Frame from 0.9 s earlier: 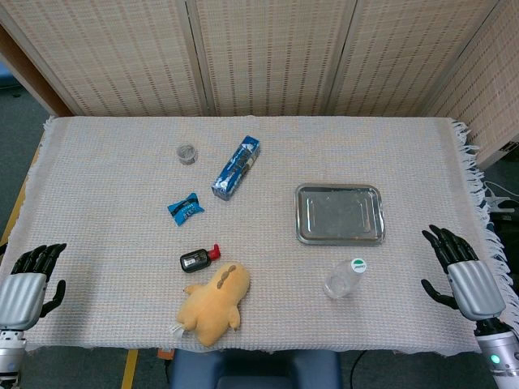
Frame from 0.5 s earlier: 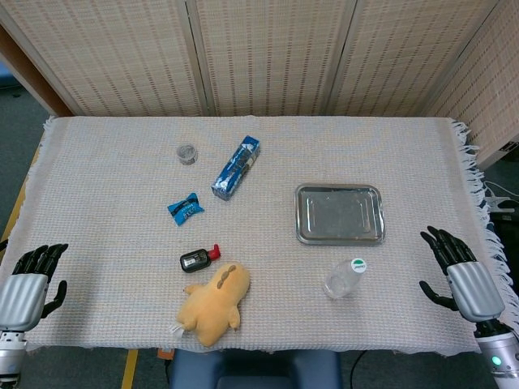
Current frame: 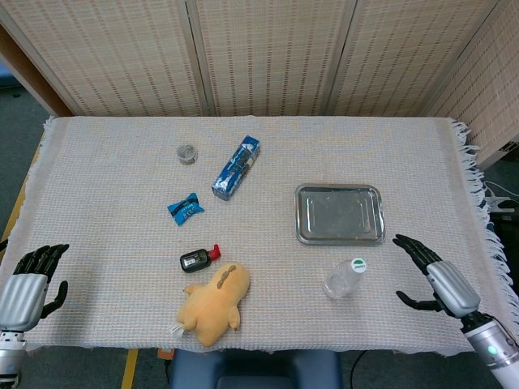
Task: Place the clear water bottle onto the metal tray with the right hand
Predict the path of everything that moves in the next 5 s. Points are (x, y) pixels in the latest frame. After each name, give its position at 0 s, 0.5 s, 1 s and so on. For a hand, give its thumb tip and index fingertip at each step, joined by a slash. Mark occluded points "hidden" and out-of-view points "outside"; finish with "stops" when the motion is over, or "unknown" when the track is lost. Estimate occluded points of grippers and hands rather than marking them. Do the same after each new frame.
clear water bottle: (344, 279) (344, 279) (346, 266) (356, 242) (360, 228) (349, 233) (357, 221) (367, 210) (380, 202) (376, 203) (372, 202)
left robot hand: (65, 282)/(69, 246) (65, 283)/(70, 246) (66, 283)/(71, 247) (67, 284)/(72, 248) (67, 284)/(73, 249) (68, 285)/(74, 249) (68, 285)/(75, 250) (69, 286)/(76, 250) stops
right robot hand: (397, 292)/(393, 240) (358, 295)/(345, 241) (352, 279)/(343, 241) (354, 256)/(350, 227) (357, 245)/(351, 215) (356, 243)/(350, 215) (362, 233)/(361, 204) (368, 227)/(371, 196) (377, 220)/(382, 190) (373, 220)/(377, 190) (370, 218)/(374, 188)

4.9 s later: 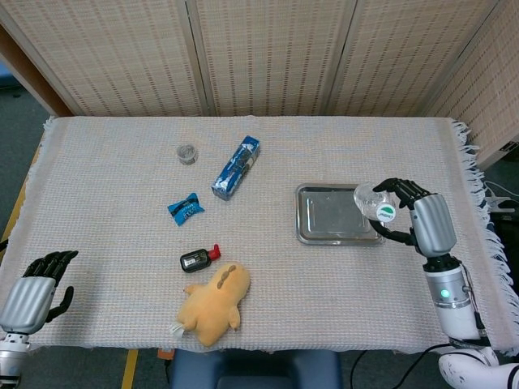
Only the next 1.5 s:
right robot hand: (370, 220)/(374, 190) (369, 207)/(372, 181) (368, 202)/(371, 178) (367, 205)/(371, 174)

